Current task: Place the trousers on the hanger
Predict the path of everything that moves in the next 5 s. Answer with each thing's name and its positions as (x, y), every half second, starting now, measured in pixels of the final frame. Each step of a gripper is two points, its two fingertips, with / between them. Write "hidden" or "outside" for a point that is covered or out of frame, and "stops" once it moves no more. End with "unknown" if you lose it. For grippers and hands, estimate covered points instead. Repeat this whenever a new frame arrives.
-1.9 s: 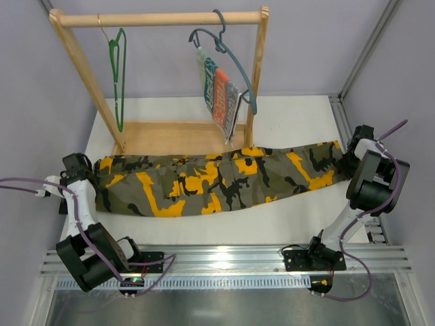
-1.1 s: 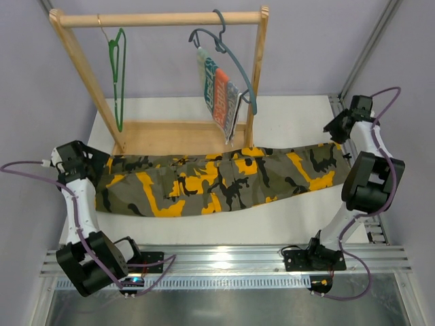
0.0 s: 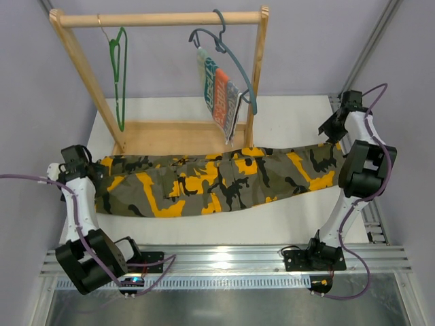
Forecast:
camouflage trousers: (212, 182) (212, 182) (212, 182) (212, 182) (213, 181) (215, 186) (218, 199) (220, 209) stops
robot's left gripper: (93, 200)/(99, 176) (109, 219)/(113, 198) (110, 214)/(114, 195) (112, 210)/(114, 196) (115, 199)/(115, 198) (109, 200)/(109, 199) (105, 211)/(105, 211) (94, 223)/(100, 205) (84, 202)/(90, 183) (96, 200)/(97, 199) (97, 195)/(97, 194)
robot's right gripper: (320, 136)/(326, 142) (339, 166)/(345, 174) (341, 175)/(347, 184) (340, 175)/(346, 183) (341, 176)/(341, 176) (344, 192)/(344, 192) (351, 214)/(351, 214) (357, 217)/(360, 223) (321, 141)/(331, 148) (200, 164)/(207, 157) (189, 188)/(193, 180)

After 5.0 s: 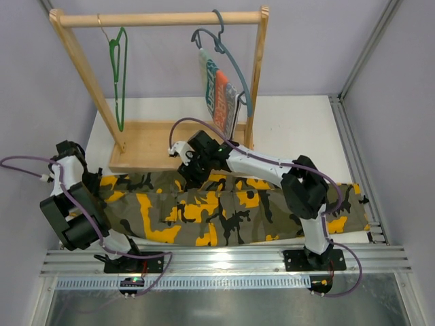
robot's left gripper: (97, 195)/(97, 194) (91, 203)/(96, 190) (90, 201)/(90, 201) (86, 194)/(86, 193) (90, 178)/(90, 178) (95, 171)/(95, 170) (97, 170)/(97, 170) (98, 172)/(98, 172) (98, 174)/(102, 168) (81, 180)/(90, 167) (95, 209)/(101, 197)
robot's right gripper: (189, 188)/(193, 180) (193, 198)/(195, 191) (200, 198)/(201, 197) (201, 189)/(201, 189) (209, 174)/(209, 174) (201, 182)/(205, 175) (203, 191)/(205, 186) (209, 179)/(209, 179) (211, 172)/(212, 172) (208, 172)/(213, 167) (210, 178)/(216, 172)

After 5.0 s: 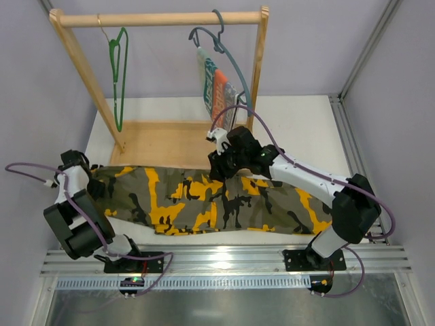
robot's left gripper: (95, 209)/(101, 197) (90, 208)/(95, 195) (101, 195)/(104, 187) (85, 188)/(92, 173) (91, 219)/(96, 202) (98, 215)/(99, 208) (95, 214)/(95, 214) (83, 221)/(89, 209) (103, 203)/(109, 190) (110, 208)/(117, 196) (110, 208)/(116, 196)
robot's right gripper: (210, 178)/(216, 172) (214, 181)/(219, 175) (216, 183)/(221, 177) (218, 180)/(224, 174) (218, 182)/(224, 176) (220, 181)/(226, 175) (239, 172)/(248, 171) (269, 176)/(277, 181) (278, 185)/(285, 191) (279, 186)/(285, 191) (285, 189)/(286, 191)

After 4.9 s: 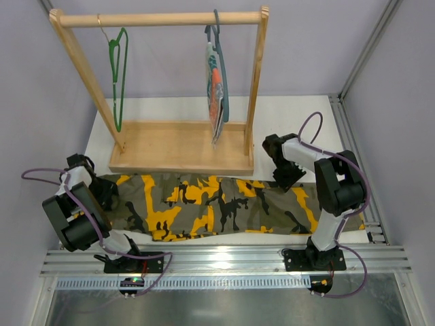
robot's left gripper: (110, 208)/(117, 196) (110, 209)/(116, 196) (110, 209)/(116, 196) (109, 210)/(115, 197) (109, 210)/(115, 197) (109, 210)/(115, 197) (109, 210)/(115, 197) (109, 210)/(115, 197) (106, 209)/(113, 196) (99, 199)/(106, 184) (100, 199)/(111, 180)
robot's right gripper: (284, 188)/(287, 192) (291, 188)/(291, 188) (292, 181)/(292, 181) (323, 172)/(327, 178) (344, 181)/(348, 188) (345, 182)/(348, 186) (352, 185)/(352, 185) (355, 182)/(355, 182) (352, 175)/(355, 179) (326, 174)/(332, 180) (318, 177)/(328, 186)

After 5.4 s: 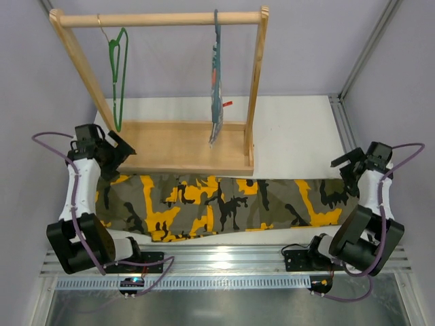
camouflage trousers: (213, 204) (213, 204) (213, 205) (213, 205) (212, 205) (205, 205) (197, 204) stops
robot's left gripper: (120, 172)/(135, 153) (137, 176)/(153, 161) stops
robot's right gripper: (333, 167)/(344, 187) (354, 195)/(359, 219) (357, 203)/(360, 227) (358, 207)/(360, 222) (361, 216)/(361, 216) (316, 182)/(317, 183) (274, 196)/(285, 200) (274, 195)/(283, 195) (270, 204)/(277, 204) (275, 207)/(276, 207) (273, 208)/(274, 208)

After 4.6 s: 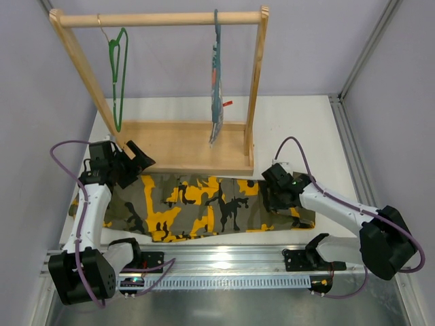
camouflage trousers: (196, 204) (196, 204) (196, 204) (196, 204) (196, 204) (195, 204) (191, 204) (187, 204) (186, 204) (186, 204) (191, 203)
robot's left gripper: (138, 177)/(154, 162) (138, 177)/(154, 162) (138, 178)/(154, 162) (137, 177)/(153, 162) (137, 178)/(153, 162) (137, 178)/(153, 163) (139, 180)/(155, 164) (154, 191)/(169, 178) (174, 199)/(174, 198) (206, 207)/(206, 207) (245, 202)/(245, 202)
robot's right gripper: (275, 206)/(275, 206) (272, 208)/(275, 208) (272, 195)/(285, 197) (273, 194)/(278, 195) (285, 197)/(285, 197) (274, 195)/(274, 195) (257, 196)/(257, 196) (240, 195)/(240, 195) (251, 186)/(251, 186) (266, 186)/(266, 186) (303, 179)/(303, 179)

